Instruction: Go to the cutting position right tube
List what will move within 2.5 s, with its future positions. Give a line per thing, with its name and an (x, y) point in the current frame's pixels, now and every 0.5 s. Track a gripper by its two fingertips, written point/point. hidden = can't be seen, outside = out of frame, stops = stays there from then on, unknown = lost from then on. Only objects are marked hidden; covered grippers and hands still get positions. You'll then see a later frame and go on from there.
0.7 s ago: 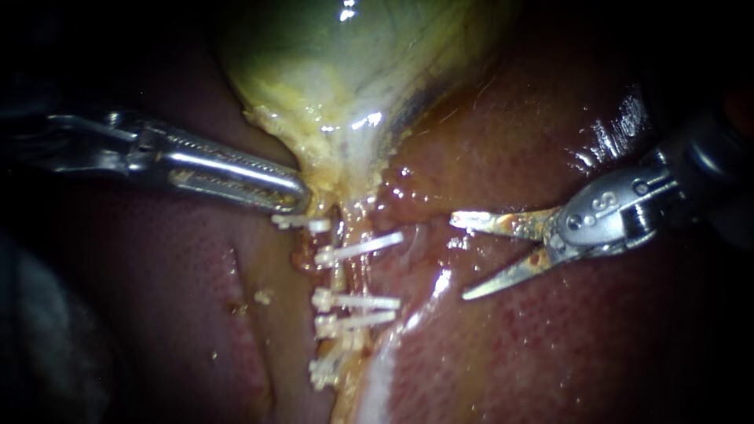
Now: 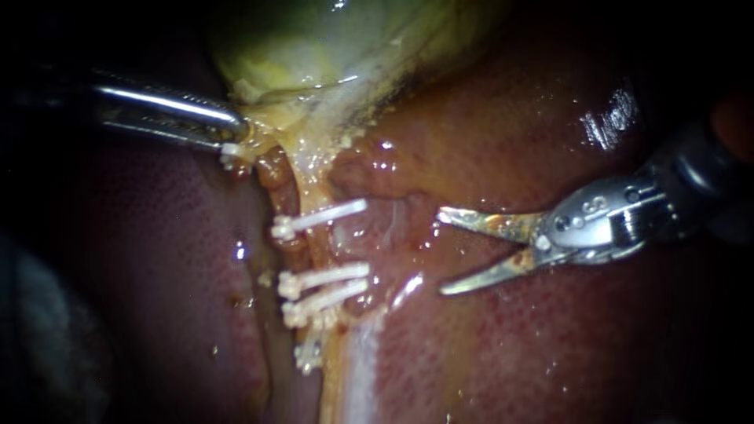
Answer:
right gripper: (439, 214)/(441, 290) (368, 213)/(359, 277) (331, 225)/(311, 279) (257, 239)/(256, 299) (230, 249)/(237, 314) (218, 257)/(226, 327)

